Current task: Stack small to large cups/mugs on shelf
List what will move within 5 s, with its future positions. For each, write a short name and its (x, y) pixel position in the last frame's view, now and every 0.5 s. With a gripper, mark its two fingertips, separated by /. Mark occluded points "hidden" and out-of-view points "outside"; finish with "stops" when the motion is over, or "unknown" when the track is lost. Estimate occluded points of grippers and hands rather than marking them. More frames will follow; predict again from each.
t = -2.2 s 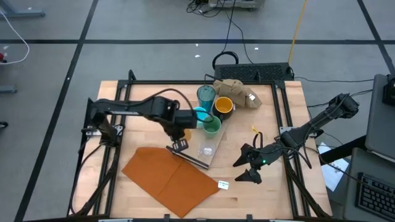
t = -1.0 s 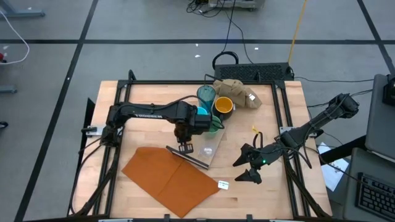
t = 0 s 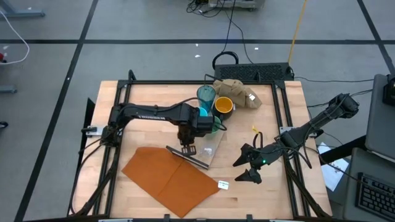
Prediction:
robot's left gripper: (186, 143)/(186, 143) (184, 146)/(184, 146) (186, 145)/(187, 146) (188, 147)/(189, 148) (187, 143)/(189, 149) (198, 128)/(201, 136) (162, 83)/(168, 92) (157, 97)/(160, 108) (168, 114)/(168, 125) (165, 124)/(163, 133) (168, 122)/(166, 129)
robot's right gripper: (235, 180)/(234, 166) (235, 180)/(234, 166) (235, 180)/(234, 166) (235, 180)/(234, 166) (235, 180)/(234, 166) (236, 172)/(238, 159) (228, 147)/(227, 131) (238, 122)/(241, 107) (245, 134)/(244, 117) (253, 131)/(250, 117) (255, 129)/(250, 117)

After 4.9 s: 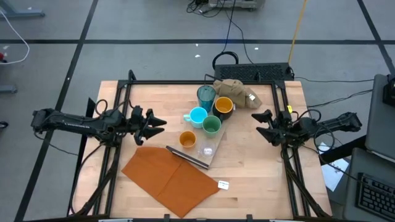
robot's left gripper: (167, 123)/(164, 130) (169, 115)/(171, 123) (164, 125)/(163, 135) (167, 135)/(165, 144) (167, 135)/(165, 143) (166, 134)/(164, 142) (146, 124)/(142, 134) (130, 119)/(126, 129) (149, 127)/(145, 136) (155, 132)/(152, 141) (155, 132)/(152, 140)
robot's right gripper: (255, 129)/(251, 117) (245, 138)/(245, 125) (245, 142)/(245, 127) (246, 149)/(244, 132) (245, 146)/(244, 130) (246, 146)/(244, 130) (249, 141)/(247, 125) (250, 137)/(249, 121) (248, 140)/(247, 124) stops

